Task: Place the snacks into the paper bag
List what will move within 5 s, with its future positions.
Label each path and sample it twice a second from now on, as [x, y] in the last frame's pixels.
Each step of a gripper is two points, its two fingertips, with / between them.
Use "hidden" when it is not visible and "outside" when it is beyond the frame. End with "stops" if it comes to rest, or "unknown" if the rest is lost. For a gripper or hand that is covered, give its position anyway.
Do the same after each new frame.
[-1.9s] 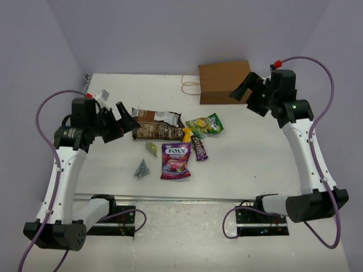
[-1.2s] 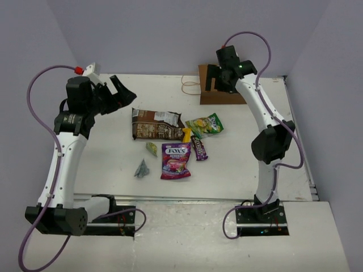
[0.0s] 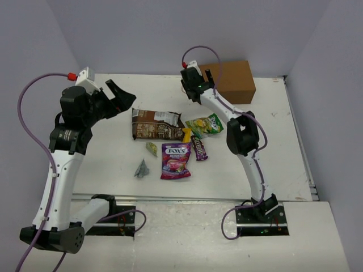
brown paper bag: [226, 83] [232, 82] [234, 84] [235, 86] [235, 86] [235, 86] [235, 86] [235, 85] [243, 84] [244, 78] [246, 98]
robot's left gripper: [117, 106]/[134, 99] [119, 108]/[136, 100] [119, 109]/[136, 102] [113, 112]/[130, 105] [111, 110]/[129, 103] [111, 109]/[129, 102] [115, 108]/[133, 100] [117, 107]/[135, 99] [118, 106]/[136, 98] [112, 106]/[131, 97] [108, 107]/[128, 98]
robot's right gripper: [196, 90]/[212, 84] [206, 82]/[209, 81] [213, 79]/[213, 79] [243, 69]/[250, 70] [212, 94]/[231, 89] [202, 92]/[217, 84] [202, 93]/[217, 85] [214, 94]/[227, 87] [231, 83]/[231, 83] [249, 74]/[249, 74] [260, 103]/[260, 103]

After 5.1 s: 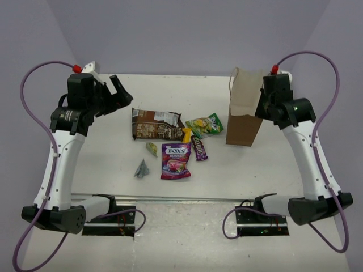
brown paper bag: [247, 107] [242, 122] [242, 126] stops
brown potato chip bag: [158, 125] [158, 125] [158, 125] [158, 125] [158, 125] [158, 125] [158, 124] [167, 112] [181, 100] [206, 97] [203, 92]
robot's left gripper: [111, 108]/[131, 100] [121, 116]/[140, 110] [121, 116]/[140, 111] [143, 109]/[162, 108] [169, 106]/[185, 112] [169, 108]/[184, 116] [172, 117]/[172, 117] [180, 101]/[180, 101] [187, 84]/[187, 84] [208, 71]/[208, 71] [213, 58]/[213, 58]
robot's right gripper: [262, 111]/[262, 111] [256, 125]/[256, 125] [245, 120]/[266, 128] [262, 122]/[285, 132] [261, 136]/[284, 146] [261, 134]/[283, 144] [260, 135]/[282, 146] [258, 136]/[280, 147] [261, 136]/[283, 145] [279, 132]/[301, 145] [285, 131]/[305, 146]

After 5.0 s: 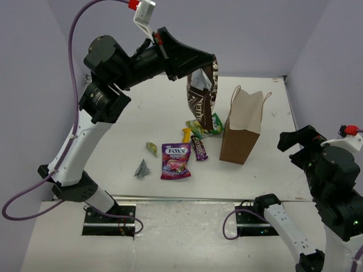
brown paper bag: [242, 126] [242, 126] [242, 126] [242, 126] [243, 126] [242, 126] [243, 126] [244, 129] [247, 133] stops
brown potato chip bag: [202, 92] [247, 92] [237, 96] [260, 97] [259, 100] [252, 104] [252, 107] [245, 115] [246, 125] [248, 136] [248, 136]
robot's left gripper: [213, 58]/[213, 58] [240, 58]/[240, 58] [256, 66]/[256, 66] [259, 70]/[259, 70] [262, 75]/[262, 75] [262, 75]/[262, 75] [262, 78]/[262, 78] [257, 94]/[257, 94] [252, 86]/[259, 88] [203, 89]/[218, 88] [187, 124]/[205, 125]
robot's right gripper: [285, 131]/[305, 146] [290, 130]/[309, 146] [296, 129]/[314, 146] [298, 128]/[316, 145] [298, 128]/[316, 145] [296, 128]/[315, 145] [295, 129]/[315, 145] [295, 129]/[315, 145] [293, 130]/[314, 146] [292, 131]/[313, 146] [288, 133]/[308, 147]

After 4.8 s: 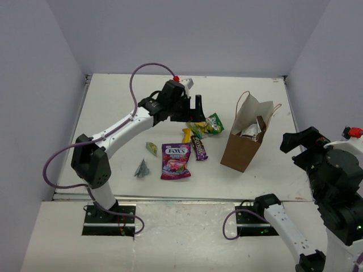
green candy bag: [205, 125] [205, 125] [205, 126] [204, 126] [200, 120] [199, 93] [227, 87] [250, 101] [246, 122] [239, 134] [239, 134]
robot's left gripper: [185, 121]/[203, 121] [202, 118]/[218, 127] [202, 121]/[214, 134] [204, 126]/[212, 134] [199, 123]/[199, 123] [197, 86]/[197, 86] [224, 85]/[224, 85] [251, 103]/[251, 103] [243, 91]/[256, 96] [200, 94]/[217, 97] [156, 153]/[175, 153]
robot's right gripper: [288, 132]/[309, 147] [287, 133]/[307, 147] [285, 132]/[306, 146] [285, 132]/[306, 146] [281, 131]/[303, 145] [280, 131]/[301, 145] [278, 129]/[299, 142] [279, 129]/[300, 142] [281, 129]/[302, 142] [281, 129]/[302, 143] [278, 132]/[299, 144]

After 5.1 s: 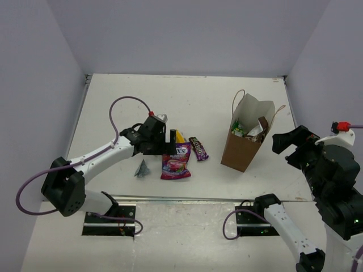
purple Fox's berries bag: [176, 161] [176, 161] [177, 153] [190, 127] [211, 100] [239, 100] [261, 107] [254, 119] [245, 124] [240, 124] [240, 124]
robot's left gripper: [155, 155]/[174, 155] [159, 158]/[176, 158] [172, 152]/[172, 152] [186, 118]/[186, 118] [204, 89]/[204, 89] [236, 87]/[236, 87] [262, 93]/[262, 93] [263, 97]/[263, 97] [257, 90]/[260, 91] [164, 99]/[183, 96] [133, 148]/[152, 143]

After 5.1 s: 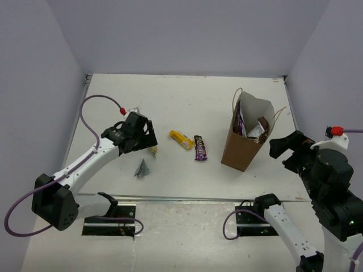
small light green packet: [151, 149] [151, 149] [164, 137] [206, 108] [242, 107] [253, 113] [255, 129] stops
robot's left gripper: [133, 150]/[153, 145] [146, 150]/[154, 149] [160, 140]/[160, 140] [209, 107]/[209, 107] [243, 104]/[243, 104] [236, 97]/[255, 103] [195, 88]/[214, 90] [137, 136]/[157, 132] [129, 165]/[149, 161] [129, 170]/[149, 166] [131, 173]/[149, 168]
robot's right gripper: [274, 138]/[294, 149] [274, 139]/[295, 150] [276, 140]/[296, 151] [274, 140]/[295, 151] [274, 140]/[295, 151] [276, 137]/[297, 149] [276, 137]/[297, 149] [274, 138]/[294, 149] [269, 140]/[289, 150] stops

